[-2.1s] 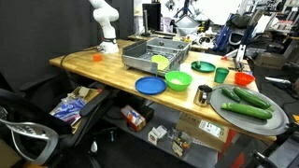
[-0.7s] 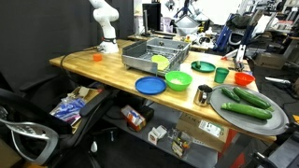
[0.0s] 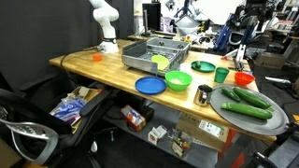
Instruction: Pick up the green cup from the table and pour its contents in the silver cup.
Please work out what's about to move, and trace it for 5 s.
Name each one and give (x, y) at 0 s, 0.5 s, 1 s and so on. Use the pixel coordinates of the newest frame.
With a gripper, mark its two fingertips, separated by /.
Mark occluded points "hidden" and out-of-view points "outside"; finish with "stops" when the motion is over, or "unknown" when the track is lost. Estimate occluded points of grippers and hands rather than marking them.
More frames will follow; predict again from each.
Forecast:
gripper: (258, 31)/(239, 32) (257, 32)/(239, 32) (252, 36)/(234, 35) (244, 48)/(231, 44) (246, 54)/(232, 50) (245, 55)/(230, 50) (239, 65)/(224, 59) (232, 68)/(218, 62) (232, 67)/(218, 61) (232, 70)/(217, 64) (232, 70)/(218, 65)

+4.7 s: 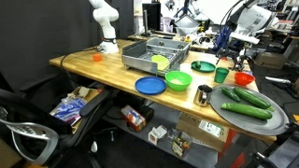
green plastic cup: (221, 75) (221, 75) (221, 75) (222, 75) (222, 76) (221, 73) (218, 68) (215, 65) (217, 63) stops
gripper: (232, 71)/(218, 65) (232, 73)/(218, 68) (228, 77)/(215, 72) (229, 78)/(215, 73) (227, 79)/(216, 74) (227, 78)/(216, 73) (222, 71)/(212, 66) (220, 67)/(209, 64) (223, 67)/(210, 65) (224, 69)/(211, 66) (224, 69)/(212, 66)

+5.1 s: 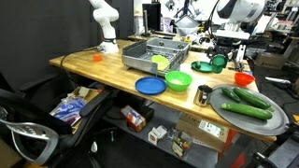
green plastic cup: (218, 64) (222, 64) (223, 64) (228, 67) (229, 67) (229, 68) (229, 67) (227, 68) (226, 69) stops
gripper: (224, 68)/(211, 65) (230, 67)/(214, 66) (231, 68)/(214, 67) (236, 69)/(218, 70) (238, 69)/(219, 73) (238, 69)/(219, 73) (239, 69)/(221, 73) (236, 70)/(218, 74) (235, 71)/(217, 76) (234, 69)/(217, 75) (235, 71)/(219, 78)

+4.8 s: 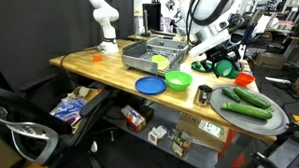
green plastic cup: (227, 70) (222, 70) (221, 70) (219, 72) (214, 71) (212, 73) stops
gripper: (236, 70)/(219, 76) (231, 70)/(215, 78) (231, 70)/(215, 78) (228, 71)/(213, 78) (221, 70)/(208, 78) (219, 71)/(207, 80) (219, 71)/(207, 80) (220, 72)/(208, 80) (220, 72)/(209, 81) (220, 69)/(209, 79) (218, 69)/(208, 78)

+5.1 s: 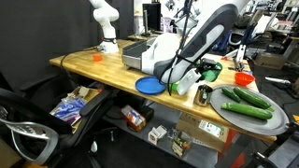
gripper: (218, 69)/(208, 78) (218, 70)/(208, 79) (220, 68)/(210, 78) (219, 67)/(210, 76) (219, 65)/(210, 75) (220, 64)/(211, 74) (220, 66)/(210, 76) (221, 68)/(209, 75) (216, 68)/(203, 72) stops

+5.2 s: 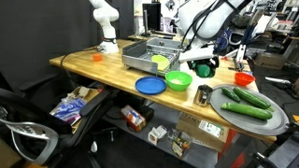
green plastic cup: (205, 70) (202, 70) (201, 73) (200, 74) (201, 78) (200, 79) (199, 80) stops
gripper: (213, 73)/(198, 74) (208, 74)/(196, 72) (205, 79)/(194, 73) (202, 80)/(193, 72) (204, 85)/(195, 77) (203, 84)/(194, 76) (202, 86)/(193, 78) (203, 85)/(193, 75) (203, 80)/(194, 70) (206, 75)/(196, 64) (208, 74)/(196, 62)

